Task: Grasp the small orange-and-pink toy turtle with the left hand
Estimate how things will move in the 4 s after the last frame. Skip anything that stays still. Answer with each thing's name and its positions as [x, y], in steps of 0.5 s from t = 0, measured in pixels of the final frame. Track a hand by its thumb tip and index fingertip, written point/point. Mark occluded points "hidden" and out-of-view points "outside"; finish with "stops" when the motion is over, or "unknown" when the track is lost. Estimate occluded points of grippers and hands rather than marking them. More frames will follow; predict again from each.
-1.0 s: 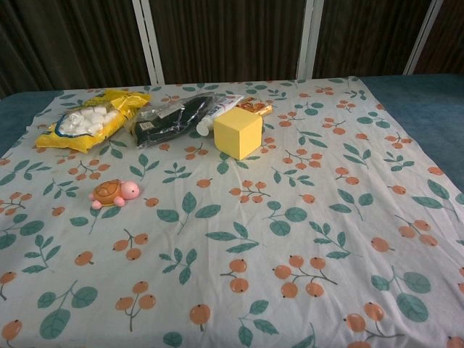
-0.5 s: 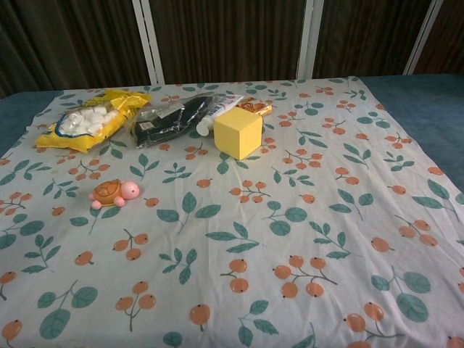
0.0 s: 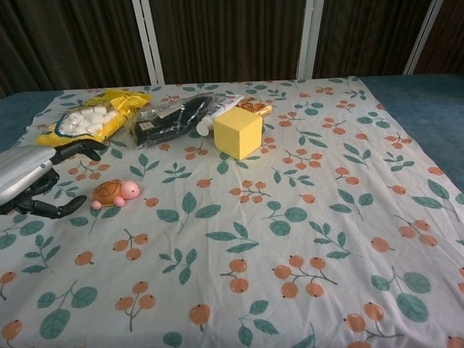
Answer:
five-fingered robot hand: [86, 196]/[100, 159] [103, 203]/[112, 176] [104, 199]/[110, 181] [103, 195]/[109, 182] [104, 197]/[109, 182] [104, 200]/[108, 182] [103, 202]/[118, 175] [101, 200]/[112, 180] [100, 200]/[112, 183]

